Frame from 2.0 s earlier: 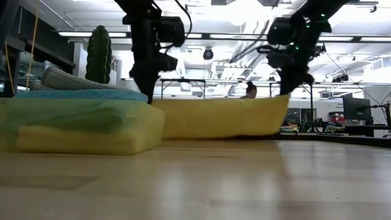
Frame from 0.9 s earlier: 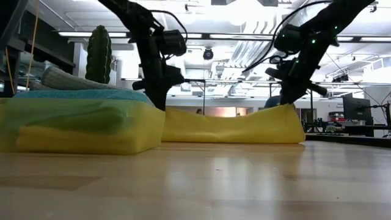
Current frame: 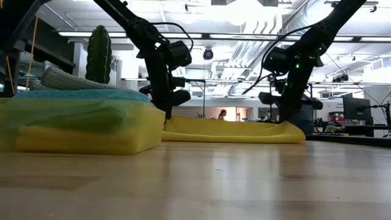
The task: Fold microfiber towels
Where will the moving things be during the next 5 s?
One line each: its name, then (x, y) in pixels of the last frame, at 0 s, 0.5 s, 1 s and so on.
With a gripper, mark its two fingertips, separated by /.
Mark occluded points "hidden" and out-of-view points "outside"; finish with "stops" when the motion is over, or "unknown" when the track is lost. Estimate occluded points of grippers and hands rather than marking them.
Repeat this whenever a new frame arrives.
robot's left gripper: (169, 118)/(169, 118) (165, 118)/(167, 119) (179, 96)/(184, 93) (209, 76)/(213, 69) (181, 100)/(181, 100) (167, 134)/(165, 134) (164, 139)/(161, 140) (167, 139)/(163, 140) (163, 139)/(160, 140) (161, 139)/(157, 141) (158, 139)/(154, 140)
robot's right gripper: (281, 125)/(281, 125) (280, 124)/(285, 125) (280, 108)/(292, 112) (288, 130)/(301, 135) (281, 108)/(290, 114) (282, 107)/(291, 114) (288, 109)/(290, 116) (297, 139)/(297, 137) (294, 137)/(292, 135) (299, 143)/(297, 143) (305, 141)/(307, 142)

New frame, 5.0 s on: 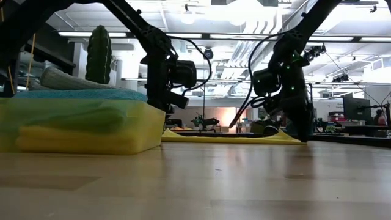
yellow microfiber towel: (232, 138) (232, 139) (232, 139) (232, 139) (232, 135) (231, 130) (226, 129) (230, 129) (246, 126) (247, 129) (249, 131)
robot's left gripper: (158, 139)/(154, 140) (160, 139)/(156, 141) (160, 139)/(156, 141) (161, 139)/(156, 141) (158, 140)/(157, 140) (155, 126)/(155, 126) (162, 123)/(162, 123) (162, 124)/(162, 124) (166, 118)/(166, 118) (167, 124)/(167, 124) (175, 123)/(175, 123)
robot's right gripper: (305, 141)/(307, 142) (300, 133)/(300, 134) (301, 141)/(300, 140) (304, 145)/(303, 144) (310, 140)/(309, 140) (306, 119)/(306, 119) (290, 120)/(290, 120) (300, 119)/(300, 119) (324, 106)/(324, 106) (309, 120)/(309, 120) (308, 123)/(308, 123)

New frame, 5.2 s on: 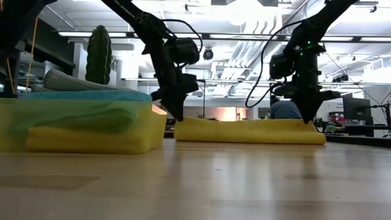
yellow microfiber towel: (249, 132) (250, 137) (250, 137) (257, 137) (263, 136) (270, 135) (279, 134) (278, 130) (260, 123) (233, 123) (217, 129)
robot's left gripper: (179, 121)/(180, 121) (179, 116)/(184, 116) (187, 113)/(191, 112) (212, 95)/(216, 88) (222, 42)/(226, 32) (212, 53)/(215, 48) (217, 122)/(217, 122) (218, 123)/(218, 123) (217, 107)/(217, 107) (203, 47)/(203, 47) (198, 33)/(198, 33)
robot's right gripper: (308, 124)/(309, 124) (305, 122)/(316, 121) (313, 126)/(326, 128) (311, 141)/(325, 143) (325, 145)/(326, 146) (331, 122)/(331, 122) (346, 121)/(346, 121) (334, 101)/(334, 101) (290, 83)/(290, 83) (233, 86)/(233, 86) (202, 108)/(202, 108)

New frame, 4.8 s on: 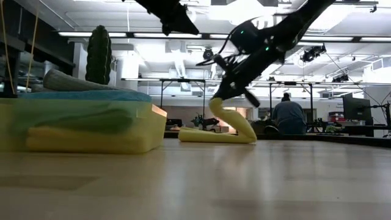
yellow microfiber towel: (221, 127) (210, 131) (203, 133) (203, 133) (201, 129) (196, 115) (168, 73) (105, 44) (44, 49) (76, 72) (90, 80)
robot's left gripper: (198, 33)/(198, 33) (199, 33)/(199, 33) (198, 33)/(198, 33) (197, 34)/(197, 34) (198, 33)/(198, 33) outside outside outside outside outside outside
robot's right gripper: (214, 101)/(214, 101) (195, 111)/(196, 113) (188, 78)/(192, 93) (232, 116)/(244, 124) (226, 139)/(239, 144) (225, 121)/(225, 121) (191, 44)/(191, 44) (141, 18)/(141, 18) outside (123, 66)/(123, 66) (140, 87)/(140, 87)

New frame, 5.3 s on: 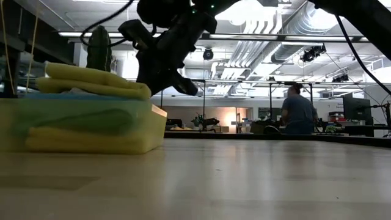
robot's left gripper: outside outside outside (111, 4)/(111, 4) (102, 34)/(102, 34) (100, 41)/(100, 41) stops
robot's right gripper: (138, 96)/(141, 98) (161, 64)/(169, 74) (219, 52)/(223, 64) (242, 25)/(243, 34) (260, 30)/(260, 31) (277, 33)/(277, 33) (302, 37)/(302, 37) (306, 56)/(306, 56) (300, 67)/(300, 67) stops

